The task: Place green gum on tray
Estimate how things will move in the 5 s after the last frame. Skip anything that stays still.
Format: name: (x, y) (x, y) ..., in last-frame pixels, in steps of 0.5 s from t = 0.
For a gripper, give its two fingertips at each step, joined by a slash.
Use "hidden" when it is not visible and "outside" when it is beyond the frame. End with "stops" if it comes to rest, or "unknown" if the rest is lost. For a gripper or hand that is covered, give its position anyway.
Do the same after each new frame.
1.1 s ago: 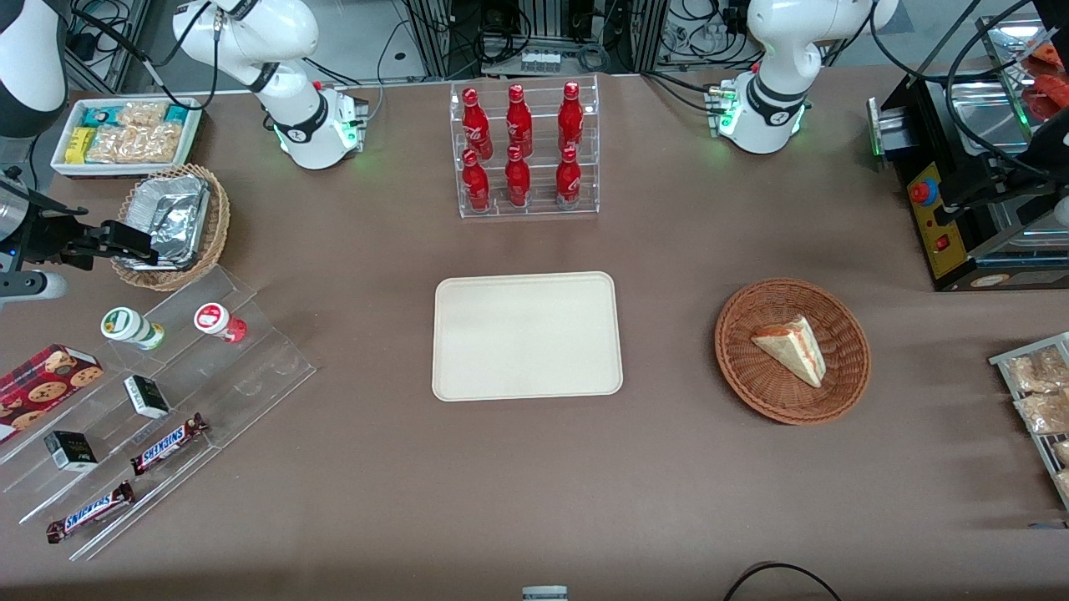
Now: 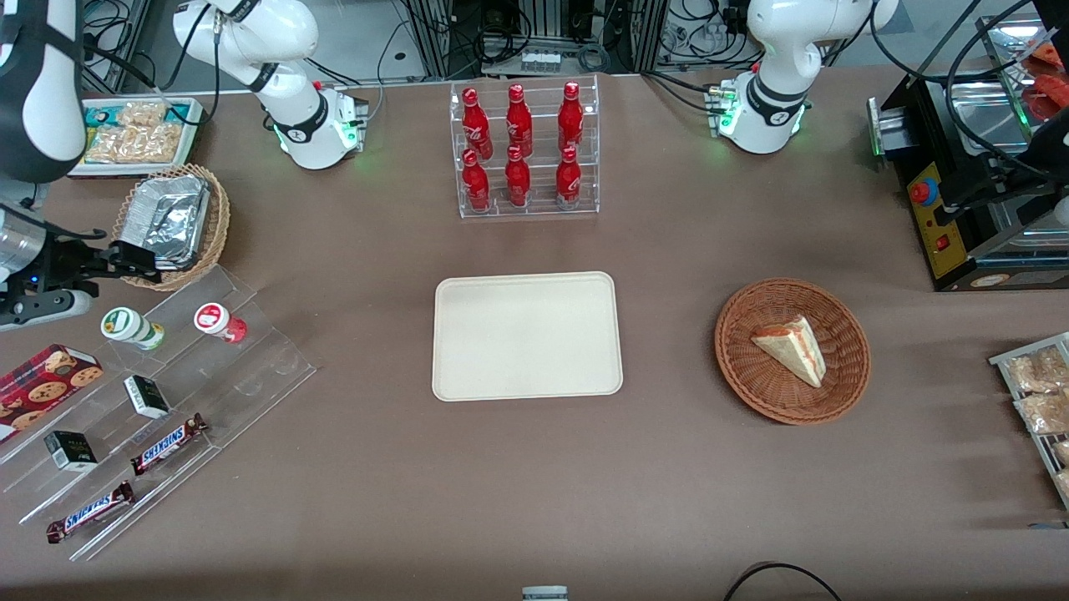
green gum bottle: (130, 327) (130, 327) (130, 327) (130, 327) (130, 328) (153, 331) (218, 331) (283, 331) hidden hidden hidden
gripper: (100, 291)/(157, 278) (72, 312)/(124, 282) (75, 324)/(122, 291) (90, 339)/(136, 307) (110, 341)/(140, 320) (111, 342)/(139, 321) (144, 344)/(174, 325) (254, 337)/(285, 323) (351, 333)/(383, 326) (429, 339)/(460, 338) (481, 340)/(510, 341)

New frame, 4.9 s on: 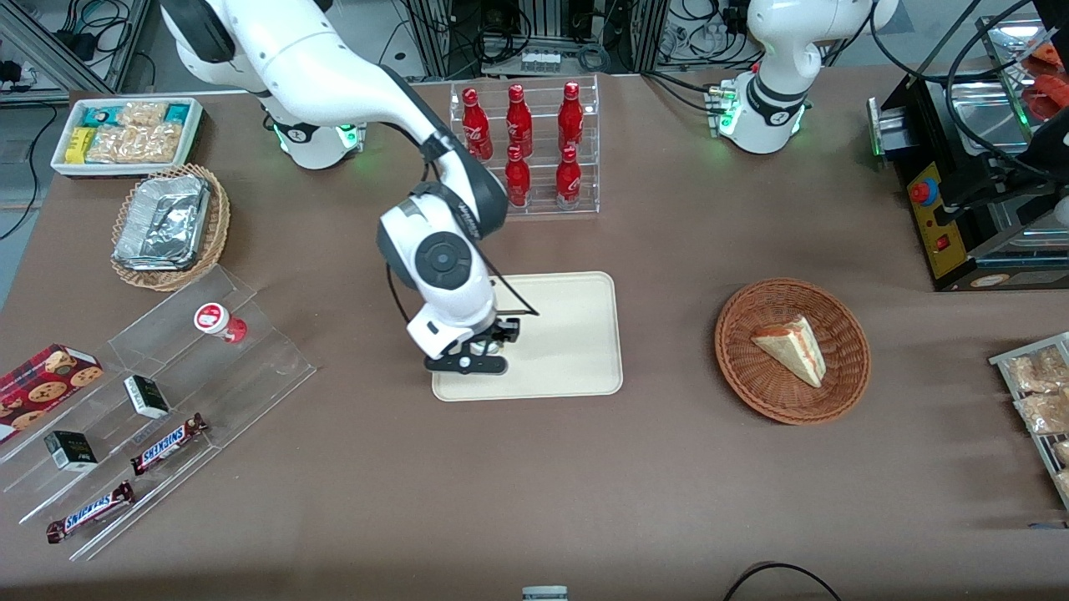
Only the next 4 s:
gripper: (471, 342)/(501, 343) (498, 339)/(526, 341) (502, 338)/(532, 341) (500, 340)/(544, 343) (489, 341)/(533, 343) (462, 320)/(511, 322) (411, 317)/(463, 316) (306, 328)/(362, 323) (183, 333)/(240, 326)

